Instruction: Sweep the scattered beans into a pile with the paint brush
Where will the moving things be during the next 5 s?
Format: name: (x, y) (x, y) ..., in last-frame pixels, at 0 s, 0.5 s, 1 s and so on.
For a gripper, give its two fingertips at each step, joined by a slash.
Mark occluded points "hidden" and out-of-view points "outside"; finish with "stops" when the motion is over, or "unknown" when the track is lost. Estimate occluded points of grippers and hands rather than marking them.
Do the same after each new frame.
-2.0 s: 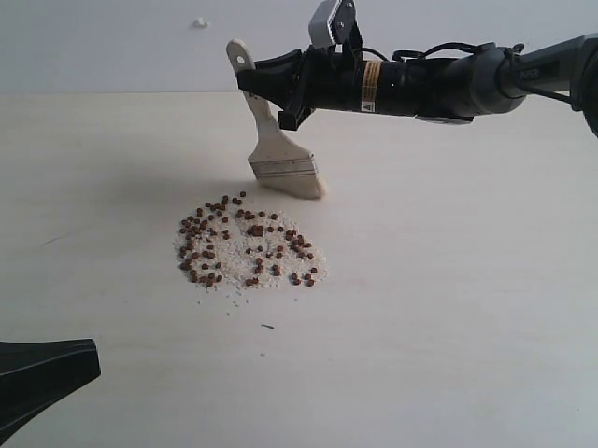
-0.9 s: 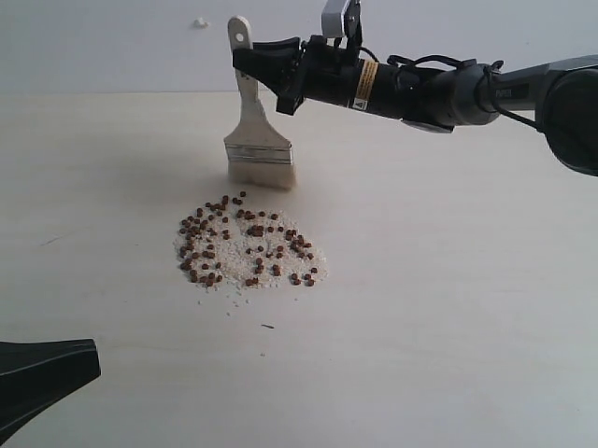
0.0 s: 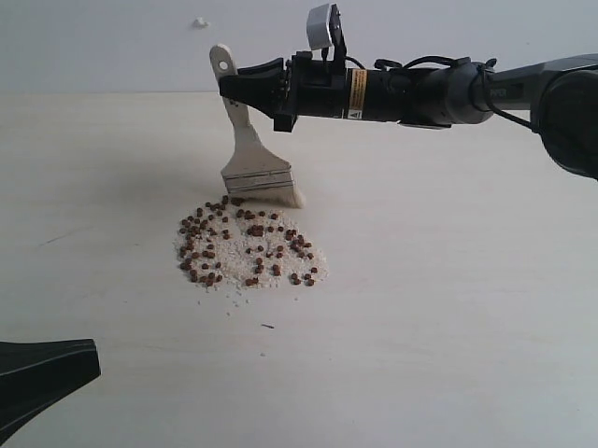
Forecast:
wooden-handled paint brush: (254, 153) (251, 145) (247, 144) (243, 147) (241, 166) (231, 164) (228, 142) (274, 140) (380, 152) (437, 148) (444, 178)
robot's right gripper: (222, 87)/(225, 83) (219, 72)/(222, 68) (216, 50)/(219, 44) (198, 77)/(200, 71) (194, 111)/(195, 105) (179, 105)/(180, 99) (175, 87)/(176, 80) (217, 77)/(218, 72) (325, 76)/(332, 72) (485, 10)/(494, 15) (479, 62)/(488, 65)

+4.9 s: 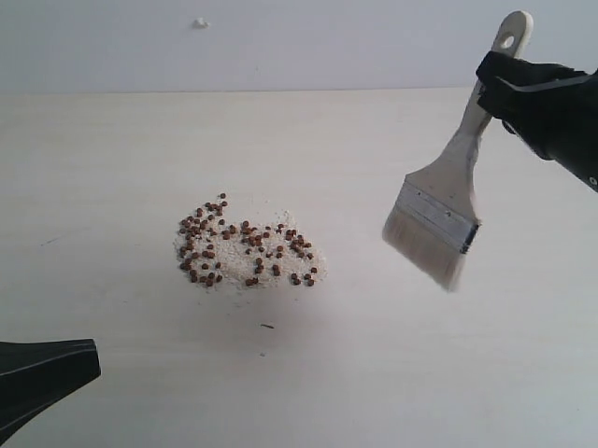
wooden-handled paint brush: (448, 181) (425, 166) (377, 214) stops
robot's right gripper: (483, 61)/(493, 64) (456, 60)/(466, 62) (376, 121)/(388, 120) stops

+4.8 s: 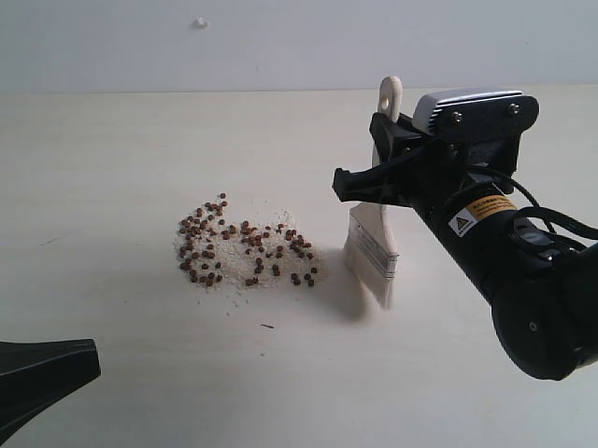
wooden-handled paint brush: (377, 214) (385, 211) (390, 207) (372, 201) (325, 203) (298, 200) (278, 174) (259, 149) (241, 128) (234, 122) (227, 116)
robot's right gripper: (375, 122)/(386, 121) (382, 122)/(394, 119) (389, 115)/(401, 113) (369, 115)/(381, 114) (319, 117)/(330, 117) (305, 110)/(316, 111) (308, 84)/(320, 84) (250, 54)/(263, 51) (210, 38)/(219, 33) (191, 21)/(197, 16) (188, 50)/(193, 44)

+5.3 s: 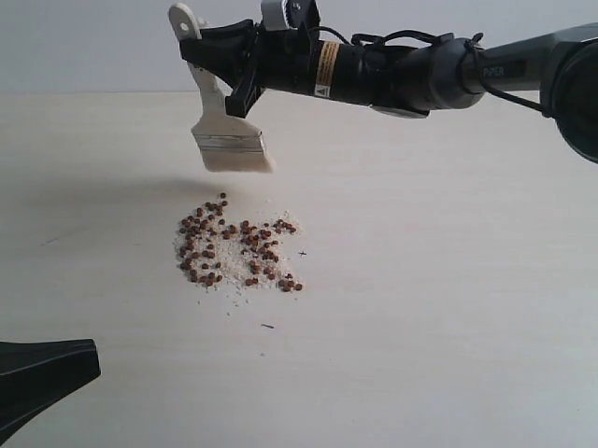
wooden-handled paint brush: (222, 112) (224, 123) (223, 127) (222, 130) (222, 138) (228, 123) (229, 134) (235, 142) (238, 167) (256, 163) (292, 113)
robot's right gripper: (184, 46)/(189, 40) (193, 60)/(197, 54) (194, 55)/(198, 49) (194, 58)/(198, 53) (193, 75)/(197, 70) (197, 45)/(201, 40) (195, 78)/(198, 73) (186, 68)/(188, 62) (184, 62)/(187, 62) (205, 59)/(208, 58) (260, 20)/(264, 16)

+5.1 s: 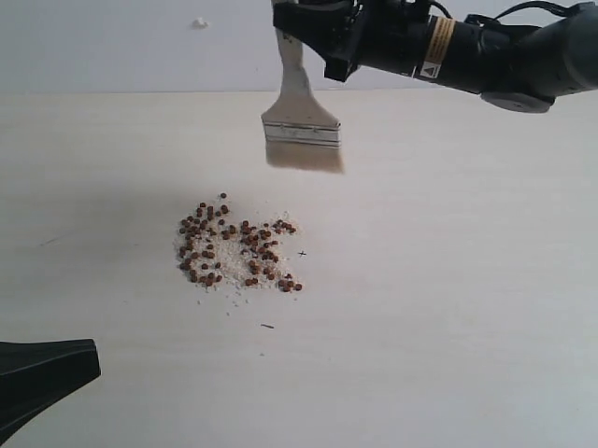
wooden-handled paint brush: (299, 103) (313, 106) (289, 110) (265, 114) (245, 121) (245, 140) (250, 149) (260, 142) (288, 105) (343, 102) (397, 137)
robot's right gripper: (278, 11)/(283, 7) (310, 25)/(315, 22) (281, 22)/(285, 19) (242, 32)/(245, 29) (231, 47)/(234, 44) (232, 63)/(235, 62) (228, 76)/(230, 74) (225, 67)/(227, 65) (260, 23)/(263, 22) outside (351, 48)/(353, 46)

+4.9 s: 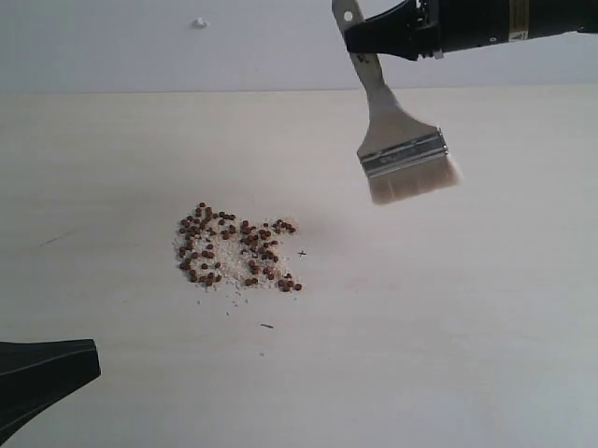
wooden-handled paint brush: (394, 128) (408, 173) (385, 205) (362, 237) (334, 237) (319, 228) (305, 219) (285, 208) (283, 216) (295, 236) (302, 248)
robot's right gripper: (347, 37)/(349, 35) (351, 85)/(353, 80) (285, 98)/(288, 94) (284, 173)/(284, 166) (271, 156)/(272, 150) (264, 156)/(265, 151) (260, 151)/(261, 147) (224, 136)/(226, 131) (221, 120)/(223, 115) (233, 155)/(234, 150) (221, 169)/(223, 165)

